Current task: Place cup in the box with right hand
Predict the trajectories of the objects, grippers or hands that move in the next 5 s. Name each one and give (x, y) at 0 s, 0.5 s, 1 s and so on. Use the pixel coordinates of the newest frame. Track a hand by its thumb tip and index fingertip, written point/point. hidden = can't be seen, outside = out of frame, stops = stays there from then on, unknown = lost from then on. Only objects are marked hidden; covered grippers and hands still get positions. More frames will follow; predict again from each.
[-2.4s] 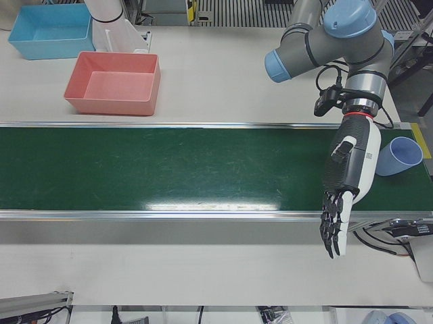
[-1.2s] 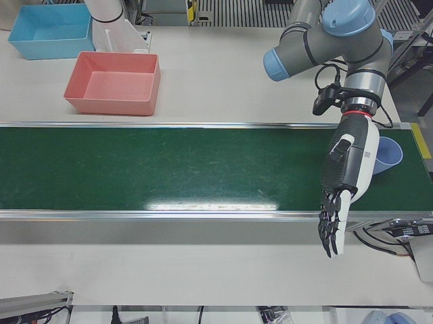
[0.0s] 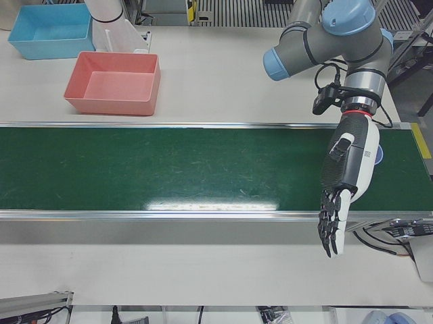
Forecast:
blue plastic cup: (361, 156) (352, 156) (343, 156) (333, 156) (324, 156) (314, 156) (306, 155) (297, 155) (287, 155) (277, 155) (268, 155)

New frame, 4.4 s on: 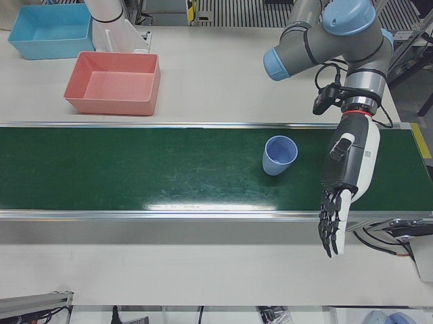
blue plastic cup: (279, 155) (270, 155) (261, 155) (252, 155) (242, 155) (233, 155) (225, 155) (216, 155) (207, 155) (199, 154) (191, 154)

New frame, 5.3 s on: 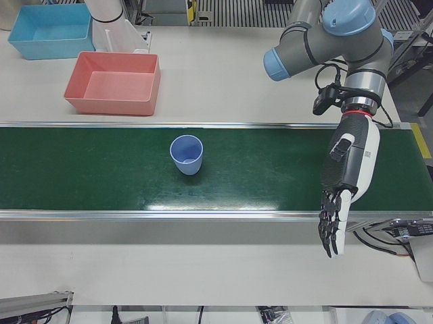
blue plastic cup: (187, 154) (178, 154) (169, 154) (159, 154) (148, 154) (138, 154) (127, 154) (121, 154) (113, 154) (103, 154) (93, 154)

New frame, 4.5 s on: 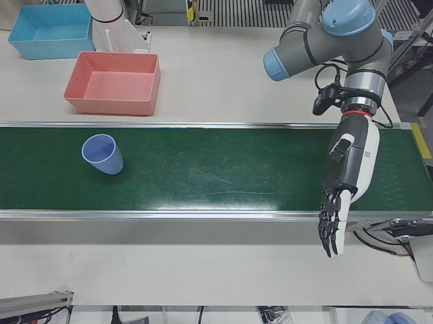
blue plastic cup: (103, 154) (93, 154) (84, 154) (74, 154) (65, 154) (56, 154) (46, 154) (37, 154) (29, 154) (21, 154) (14, 154)

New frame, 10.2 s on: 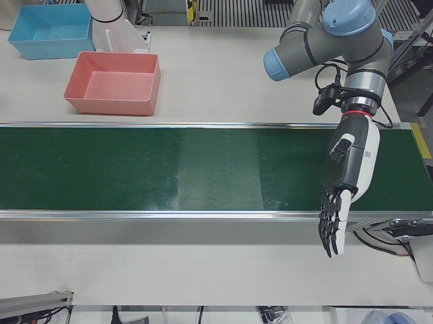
blue plastic cup: hidden hidden hidden hidden hidden hidden (68, 55) (72, 60) (79, 74) (86, 88) (88, 91)
left robot hand: outside outside outside outside outside outside (60, 41)/(87, 53) (63, 38)/(88, 54) (64, 29)/(86, 55) (66, 20)/(83, 56) outside

